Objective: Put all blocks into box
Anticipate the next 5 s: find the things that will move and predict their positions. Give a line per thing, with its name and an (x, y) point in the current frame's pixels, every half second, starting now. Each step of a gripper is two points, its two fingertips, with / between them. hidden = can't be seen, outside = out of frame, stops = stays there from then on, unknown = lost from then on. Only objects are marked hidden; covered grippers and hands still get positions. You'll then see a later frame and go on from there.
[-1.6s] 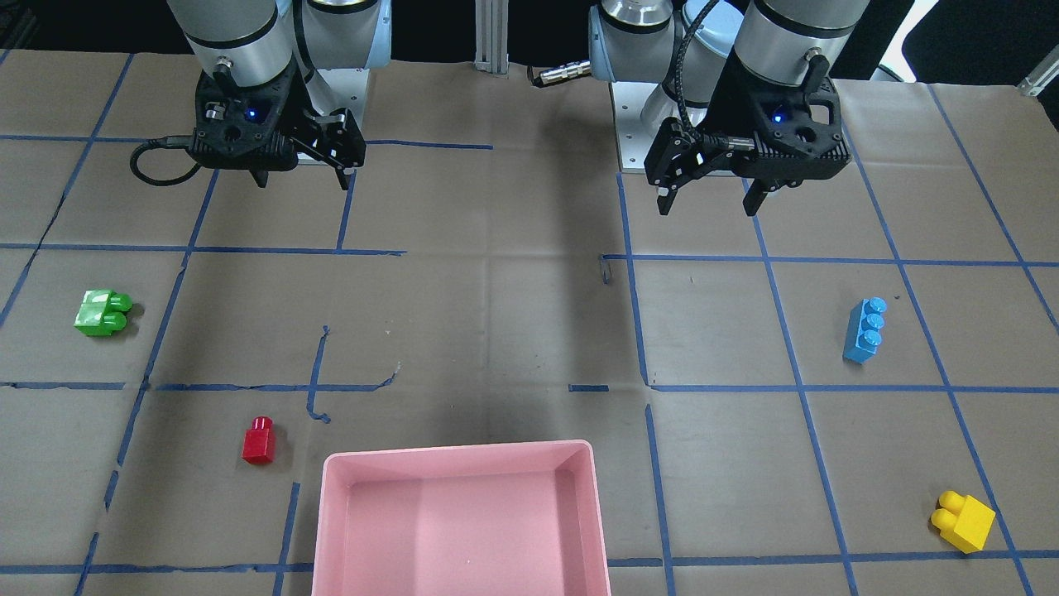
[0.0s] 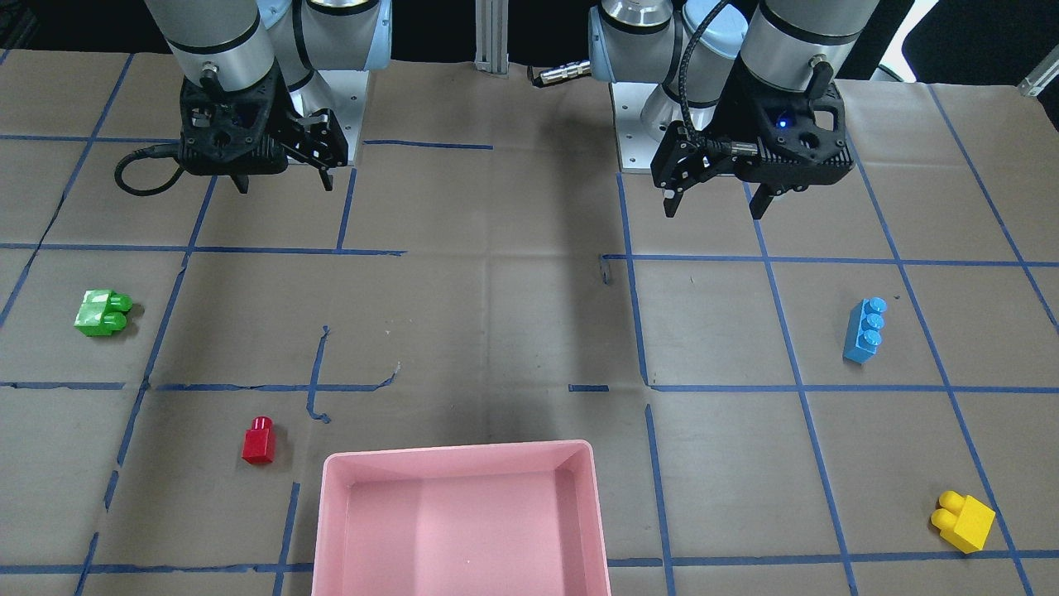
green block: (103, 313) (103, 313) (103, 313) (103, 313) (103, 313) (103, 313) (102, 313) (98, 312) (82, 320) (43, 343) (52, 379)
blue block: (865, 329) (865, 329) (865, 329) (865, 329) (865, 329) (865, 329) (866, 330) (866, 335) (874, 339) (894, 341) (902, 349)
robot's left gripper: (750, 218)/(672, 215) (856, 237)/(777, 229) (969, 234)/(896, 219) (996, 245)/(926, 219) (981, 289)/(916, 260) (939, 318)/(882, 288) (908, 343)/(855, 316) (888, 355)/(842, 330) (881, 355)/(853, 341) (886, 355)/(865, 345) (924, 345)/(900, 336)
robot's right gripper: (321, 187)/(244, 189) (195, 197)/(113, 196) (82, 228)/(2, 226) (104, 279)/(34, 278) (108, 314)/(45, 311) (120, 320)/(59, 318) (130, 313)/(69, 312) (130, 310)/(76, 308) (111, 301)/(70, 300) (17, 287)/outside (114, 388)/(51, 407)

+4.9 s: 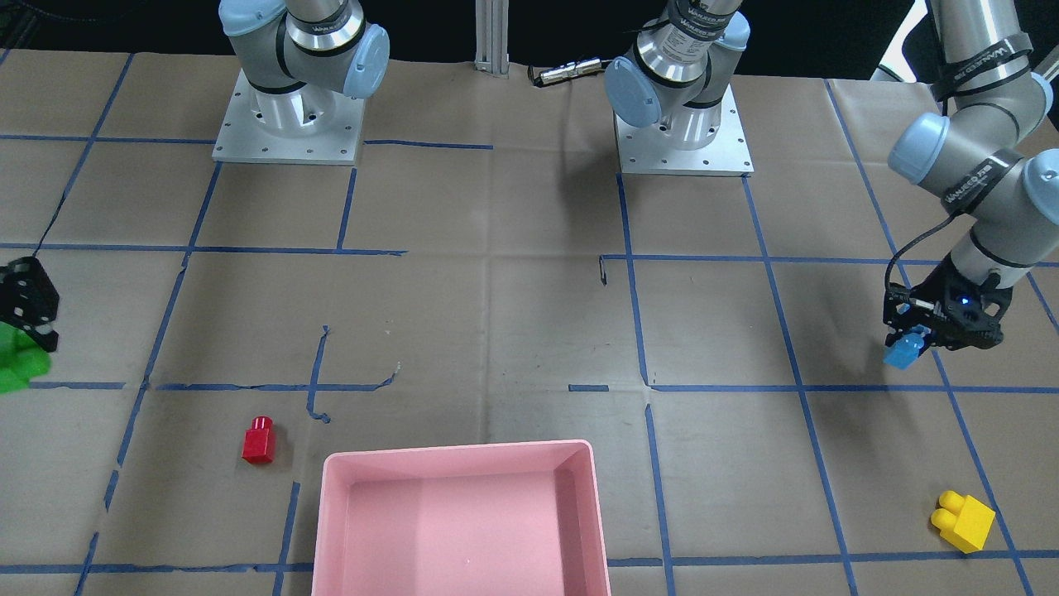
green block: (15, 359) (147, 430) (279, 501) (411, 572) (427, 581) stops
blue block: (908, 343) (885, 364) (862, 385) (839, 406) (734, 448) (618, 492) (548, 534) (535, 569) (538, 559) stops
red block: (258, 440) hidden hidden hidden hidden hidden (258, 440) (258, 440) (258, 440) (249, 444) (234, 450)
robot's left gripper: (911, 352)/(888, 342) (968, 314)/(941, 304) (942, 326)/(912, 319) (860, 417)/(829, 413) (761, 490)/(730, 488) (605, 513)/(574, 514) (560, 548)/(531, 550) (566, 562)/(513, 568) (601, 548)/(517, 557) (734, 513)/(644, 516) (938, 506)/(851, 493)
robot's right gripper: (50, 344)/outside (318, 514)/(263, 548) (443, 564)/outside (448, 539)/outside (314, 480)/(232, 530) (192, 457)/(104, 486) (209, 465)/(131, 469) (269, 467)/(198, 468) (293, 444)/(229, 447) (287, 438)/(239, 440) (275, 440)/(250, 441)

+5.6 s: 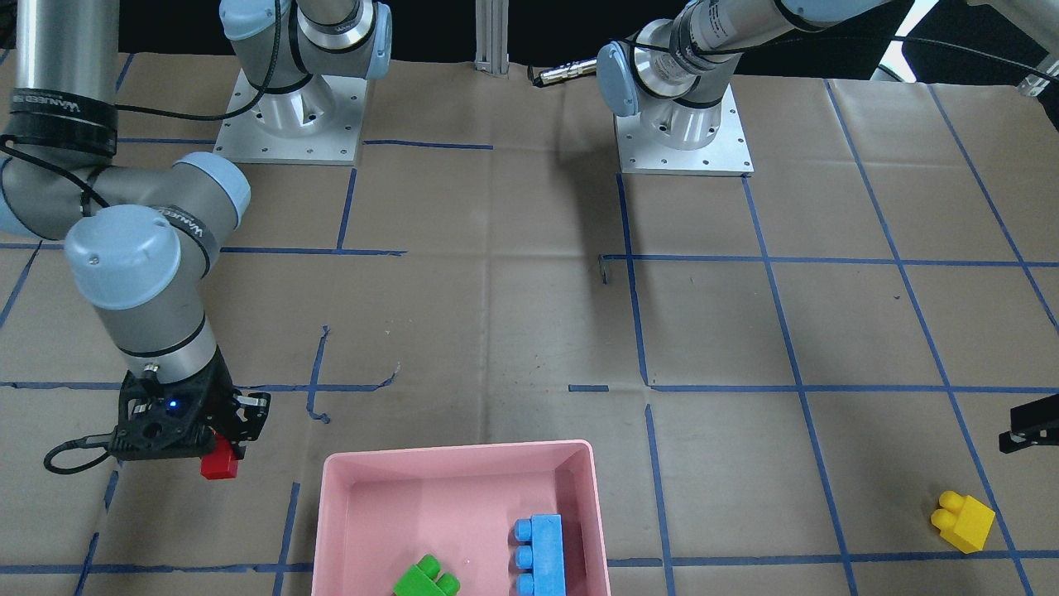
red block: (218, 457) (310, 496) (401, 534) (472, 560) (476, 537) (480, 518) stops
yellow block: (963, 520) (963, 520) (963, 520) (963, 520) (965, 523) (969, 523) (987, 509) (992, 497) (786, 508) (624, 523) (558, 549)
robot's left gripper: outside/(999, 449) (1057, 498)/(988, 460) (1022, 532)/(957, 491) (995, 541)/(934, 501) (981, 537)/(928, 500) (987, 536)/(946, 509) (1048, 545)/(997, 513) (1016, 509)/(957, 480) (844, 508)/(785, 493) (619, 515)/(564, 517) (560, 542)/(509, 546)
robot's right gripper: (243, 452)/(214, 453) (306, 470)/(274, 477) (456, 537)/(421, 551) (488, 534)/(412, 567) (484, 528)/(407, 561) (394, 446)/(316, 469) (316, 231)/(235, 248) (314, 142)/(236, 149) (315, 141)/(239, 144) (315, 156)/(239, 153) (339, 163)/(264, 161)

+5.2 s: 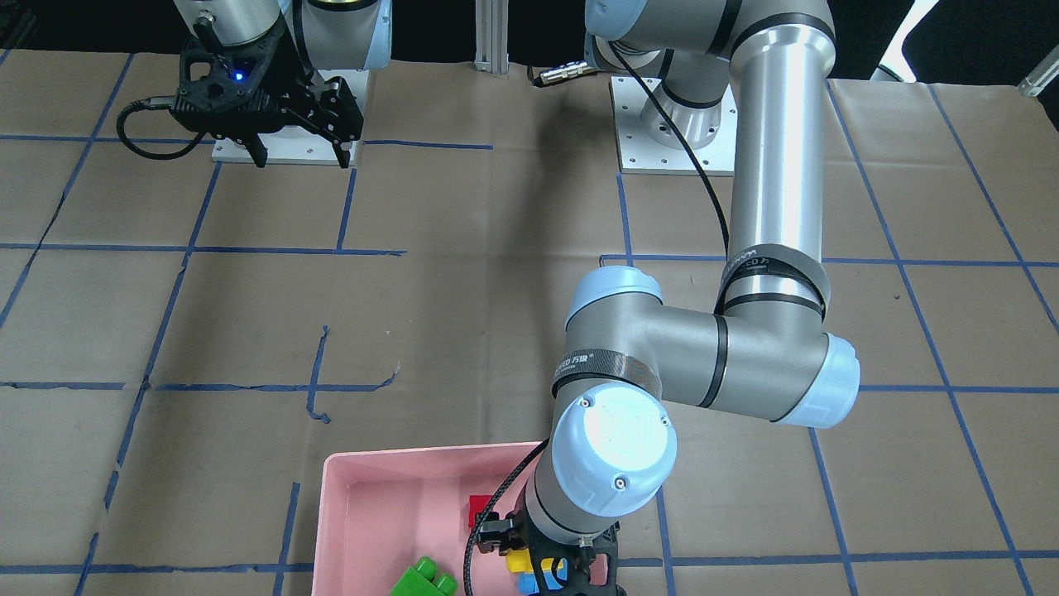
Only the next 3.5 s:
yellow block: (531, 560) (512, 558) (493, 556) stops
robot's left gripper: (556, 541)/(504, 546) (570, 532)/(491, 540) (638, 469)/(553, 470) (731, 346)/(651, 342) (760, 273)/(679, 267) (761, 257)/(679, 251) stops
robot's right gripper: (343, 165)/(268, 164) (338, 167)/(261, 165) (336, 170)/(260, 167) (324, 167)/(246, 162) (320, 170)/(240, 165) (309, 170)/(227, 164) stops

